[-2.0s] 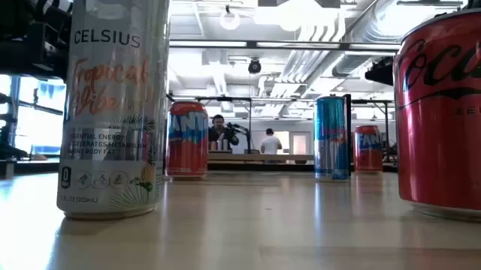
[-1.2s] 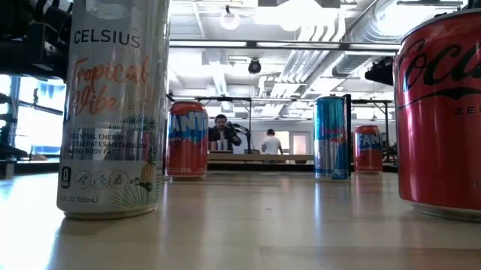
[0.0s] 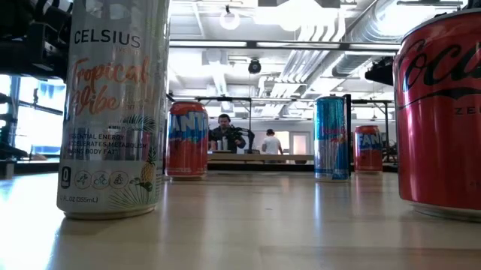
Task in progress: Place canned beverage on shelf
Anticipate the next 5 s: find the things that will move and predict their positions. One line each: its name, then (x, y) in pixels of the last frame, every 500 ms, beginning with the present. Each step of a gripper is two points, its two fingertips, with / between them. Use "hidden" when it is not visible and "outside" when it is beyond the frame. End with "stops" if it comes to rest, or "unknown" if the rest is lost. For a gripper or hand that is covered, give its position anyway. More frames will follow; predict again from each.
orange Fanta can: (187, 140) (187, 140) (187, 140) (187, 140) (187, 140) (187, 140) (187, 140) (185, 141) (215, 129) (254, 113) (281, 112)
robot's right gripper: (365, 75)/(365, 75) (367, 52)/(367, 52) (357, 51)/(357, 51) (305, 48)/(306, 49) (227, 56)/(232, 68) (175, 90)/(185, 102) (174, 92)/(186, 100) (174, 109)/(186, 118) (180, 105)/(187, 113) (242, 62)/(246, 67) (279, 97)/(280, 101)

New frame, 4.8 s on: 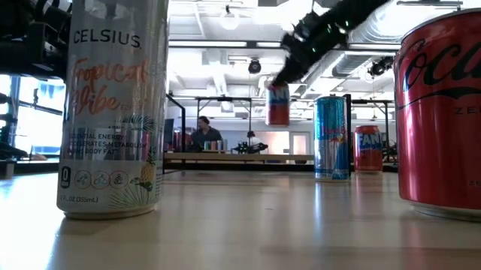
orange Fanta can: (277, 104) (287, 123) (292, 133) stops
robot's right gripper: (273, 85)/(274, 88) (281, 108)/(282, 112) (286, 114)/(287, 118) (289, 110)/(291, 113) (288, 95)/(290, 97) (294, 105)/(295, 105) (296, 109)/(296, 109) (299, 113)/(299, 113) (298, 113)/(298, 113) (288, 97)/(290, 97) (282, 104)/(285, 104)

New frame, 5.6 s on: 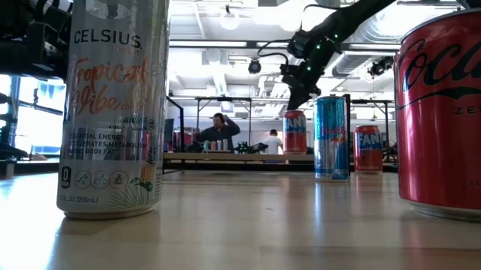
blue Red Bull can: (331, 139) (331, 139) (331, 139) (331, 139) (331, 139) (331, 139) (312, 112) (288, 102) (270, 115) (261, 123) (262, 125)
robot's right gripper: (288, 113)/(288, 113) (290, 113)/(290, 113) (285, 86)/(285, 86) (293, 63)/(293, 63) (333, 61)/(329, 73) (327, 101)/(325, 108) (314, 107)/(314, 112) (261, 61)/(266, 67) (253, 104)/(259, 106) (253, 107)/(259, 109) (255, 108)/(260, 111)

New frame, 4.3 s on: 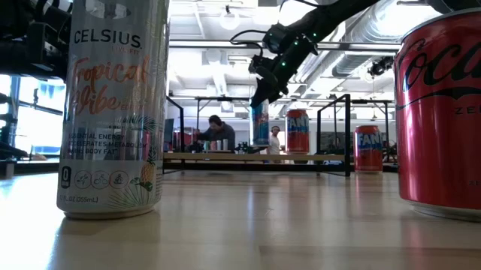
robot's right gripper: (252, 106)/(257, 108) (255, 108)/(260, 110) (255, 111)/(260, 113) (256, 113)/(262, 115) (254, 110)/(261, 112) (263, 91)/(264, 93) (288, 103)/(288, 103) (296, 113)/(296, 113) (298, 114)/(298, 114) (296, 110)/(296, 110) (267, 99)/(267, 99)

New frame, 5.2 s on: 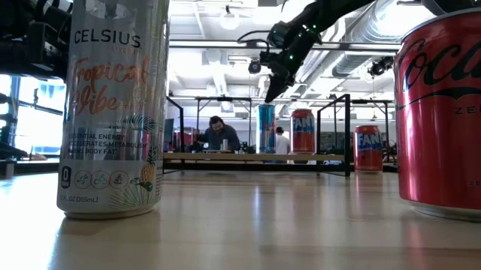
robot's right gripper: (266, 103)/(266, 103) (270, 107)/(270, 107) (273, 108)/(273, 108) (267, 99)/(268, 99) (259, 93)/(261, 94) (254, 106)/(255, 106) (257, 105)/(257, 105) (247, 93)/(247, 93) (260, 70)/(260, 70) (260, 62)/(260, 62) (253, 14)/(249, 27)

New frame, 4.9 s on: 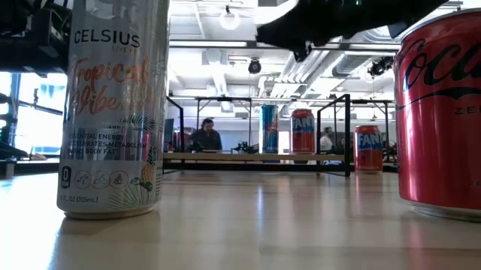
white Celsius can: (114, 97) (114, 97) (114, 98) (114, 98) (144, 100) (181, 102) (217, 105) (228, 113) (232, 122) (237, 125) (238, 125)
robot's left gripper: (129, 54)/(129, 54) (129, 56)/(129, 56) (128, 64)/(128, 64) stops
robot's right gripper: (258, 29)/(256, 36) outside outside outside/(125, 35) outside/(139, 16) (219, 19)/(219, 28) (223, 73)/(223, 79) (225, 87)/(225, 90) (225, 102)/(227, 105) (225, 106)/(231, 109) (224, 102)/(231, 105)

